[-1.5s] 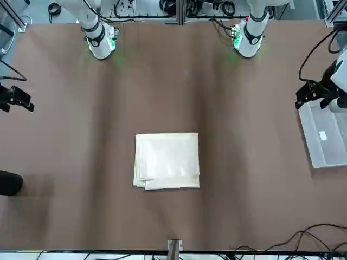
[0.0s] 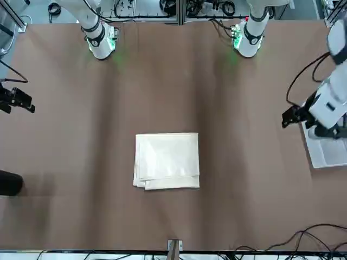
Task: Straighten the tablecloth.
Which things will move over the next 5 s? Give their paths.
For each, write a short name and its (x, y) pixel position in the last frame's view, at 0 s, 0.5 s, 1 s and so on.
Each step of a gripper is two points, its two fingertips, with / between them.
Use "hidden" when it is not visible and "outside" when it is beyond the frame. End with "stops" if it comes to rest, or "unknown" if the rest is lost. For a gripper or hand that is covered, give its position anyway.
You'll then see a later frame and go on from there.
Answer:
left gripper: (35, 108)/(33, 113) (64, 130)/(63, 135) (94, 152)/(92, 157) (118, 178)/(115, 186) (137, 178)/(133, 184) (147, 178)/(143, 183) (149, 178)/(146, 183) stops
right gripper: (282, 123)/(284, 128) (256, 143)/(257, 147) (229, 162)/(230, 166) (207, 173)/(209, 177) (196, 174)/(198, 179) (190, 173)/(192, 179) (189, 173)/(191, 177) (190, 173)/(192, 177) (191, 173)/(193, 176) (192, 173)/(194, 175) (191, 168)/(193, 171)

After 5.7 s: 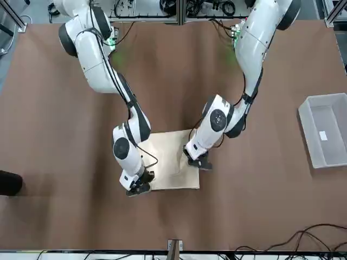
white tablecloth: (167, 160) (167, 159) (167, 154) (167, 145) (167, 141) stops
left gripper: (150, 179)/(147, 183) (150, 179)/(147, 183) (150, 179)/(147, 183) (150, 179)/(147, 183) (150, 180)/(148, 183) (151, 180)/(149, 184) (147, 175)/(145, 180) (138, 161)/(137, 165) (132, 148)/(131, 151) (136, 141)/(134, 144) (140, 140)/(137, 145)
right gripper: (185, 153)/(187, 155) (180, 140)/(182, 142) (175, 127)/(177, 129) (171, 116)/(174, 119) (171, 114)/(176, 119) (179, 119)/(184, 123) (205, 125)/(209, 128) (235, 120)/(240, 118) (264, 114)/(269, 110) (282, 108)/(287, 103) (287, 104)/(292, 100)

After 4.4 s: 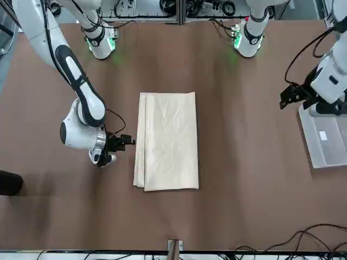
white tablecloth: (167, 141) (167, 141) (167, 141) (167, 141) (167, 141) (168, 141) (155, 145) (140, 149) (123, 150) (105, 148) (93, 146)
left gripper: (135, 141)/(134, 144) (139, 140)/(136, 145) (144, 139)/(138, 145) (147, 138)/(140, 145) (149, 137)/(143, 144) (148, 138)/(145, 141) (135, 140)/(133, 141) (120, 141)/(118, 143) (103, 141)/(101, 143) (85, 140)/(83, 142) (73, 138)/(71, 139)
right gripper: (281, 108)/(286, 104) (286, 105)/(291, 101) (291, 101)/(296, 97) (291, 101)/(297, 97) (290, 101)/(295, 97) stops

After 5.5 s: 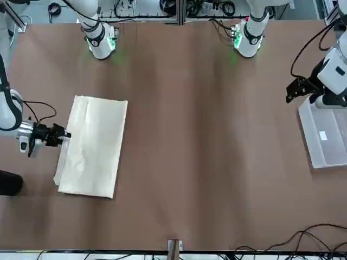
white tablecloth: (92, 147) (91, 147) (91, 147) (91, 147) (91, 146) (92, 145) (92, 145) (93, 146) (93, 146) (111, 144) (136, 142)
left gripper: (71, 135)/(65, 142) (66, 133)/(60, 145) (71, 135)/(67, 143) (75, 136)/(72, 142) (76, 136)/(75, 139) (79, 134)/(78, 136) (83, 134)/(82, 136) (95, 136)/(94, 138) (119, 134)/(118, 136) (153, 127)/(152, 129) (192, 120)/(191, 122)

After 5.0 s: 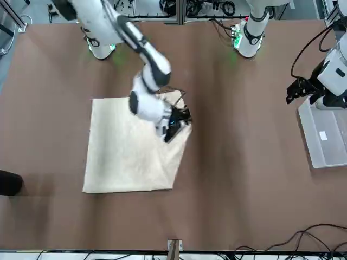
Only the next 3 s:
white tablecloth: (136, 142) (143, 142) (146, 142) stops
left gripper: (192, 120)/(191, 122) (187, 126)/(178, 133) (154, 131)/(144, 137) (104, 135)/(95, 136) (46, 119)/(40, 116) (25, 105)/(20, 101) (22, 105)/(17, 101)

